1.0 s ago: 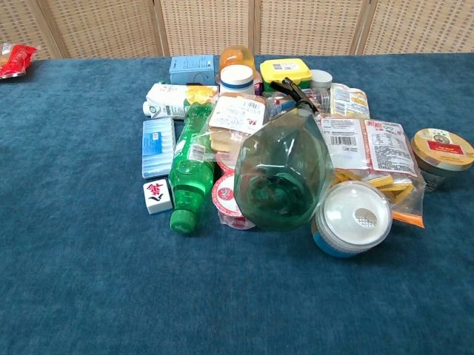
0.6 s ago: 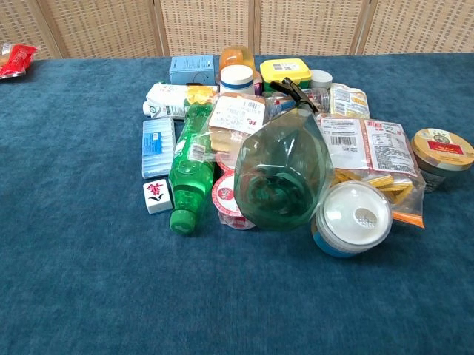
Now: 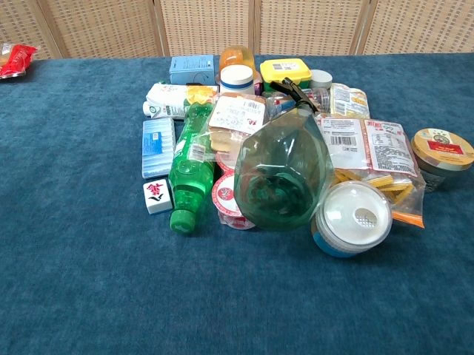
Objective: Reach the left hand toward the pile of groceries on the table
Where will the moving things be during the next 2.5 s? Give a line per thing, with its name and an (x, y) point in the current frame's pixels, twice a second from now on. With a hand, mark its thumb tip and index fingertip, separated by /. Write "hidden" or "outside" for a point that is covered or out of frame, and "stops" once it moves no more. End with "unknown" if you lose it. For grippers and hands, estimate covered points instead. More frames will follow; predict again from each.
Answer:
bread in clear labelled wrapper: (232, 131) (232, 131) (232, 131) (232, 131) (228, 136) (210, 119)
five-fingered robot hand: outside (8, 120)/(53, 41) (130, 146)/(175, 66) (201, 151)/(236, 78) (233, 155)/(259, 103) (219, 132)/(238, 87)

